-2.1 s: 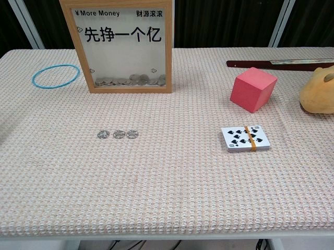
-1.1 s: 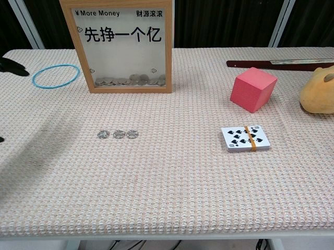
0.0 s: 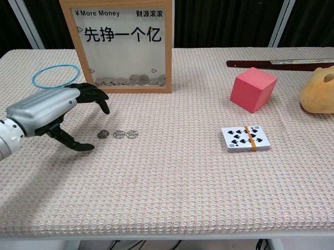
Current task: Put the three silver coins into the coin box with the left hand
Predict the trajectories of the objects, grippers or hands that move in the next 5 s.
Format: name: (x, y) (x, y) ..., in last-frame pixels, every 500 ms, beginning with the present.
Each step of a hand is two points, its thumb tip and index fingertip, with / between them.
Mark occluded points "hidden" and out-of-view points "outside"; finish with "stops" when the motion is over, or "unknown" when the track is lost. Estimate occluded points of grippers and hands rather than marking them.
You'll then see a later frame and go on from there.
silver coin: (103, 134) (103, 134) (103, 134) (103, 135) (102, 134) (100, 135) (100, 133) (98, 125) (78, 73) (52, 6) hidden
left robot hand: (93, 147)/(108, 113) (100, 146)/(105, 126) (102, 143)/(106, 129) (101, 139)/(105, 133) (101, 137)/(106, 133) (102, 137)/(105, 130) (102, 134)/(103, 128) (99, 126)/(99, 123) (76, 73)/(77, 70) (48, 4)/(50, 1) outside

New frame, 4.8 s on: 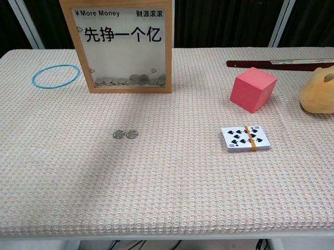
left robot hand: outside outside outside outside outside (82, 74)/(96, 48) (100, 130)/(112, 110) (116, 139)/(126, 118) (117, 146)/(125, 127) (115, 143)/(122, 131) (113, 141)/(121, 133)

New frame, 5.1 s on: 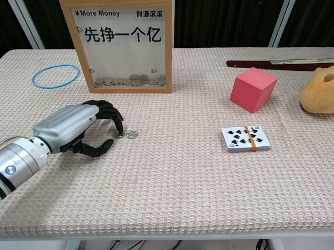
silver coin: (118, 135) (118, 135) (117, 136) (115, 136) (115, 136) (117, 131) (116, 129) (114, 104) hidden hidden hidden
left robot hand: (113, 140)/(121, 133) (113, 139)/(122, 134) (115, 138)/(120, 135) (116, 137)/(120, 131) (117, 138)/(124, 120) (117, 131)/(119, 127) (116, 130)/(116, 127) (113, 105)/(114, 102) outside outside outside

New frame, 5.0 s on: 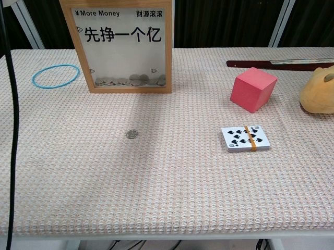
left robot hand: outside outside outside outside (151, 17)/(170, 0) (121, 106)/(147, 59) (118, 146)/(140, 97) (128, 145)/(142, 115) (129, 143)/(138, 125) (127, 142)/(134, 129) (126, 140)/(133, 133)

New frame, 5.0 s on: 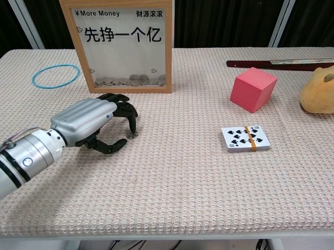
silver coin: (132, 135) (132, 134) (130, 135) (127, 139) (128, 138) (129, 132) (131, 118) hidden hidden hidden hidden
left robot hand: (126, 140)/(133, 133) (127, 140)/(135, 134) (128, 139)/(134, 132) (128, 140)/(133, 129) (129, 139)/(132, 129) (129, 133)/(130, 130) (131, 120)/(132, 117) outside outside outside outside

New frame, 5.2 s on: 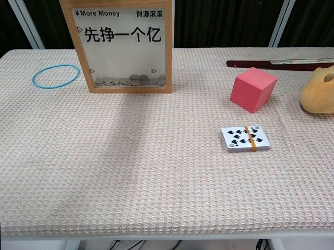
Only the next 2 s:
silver coin: hidden hidden (131, 59) (139, 82) (139, 82)

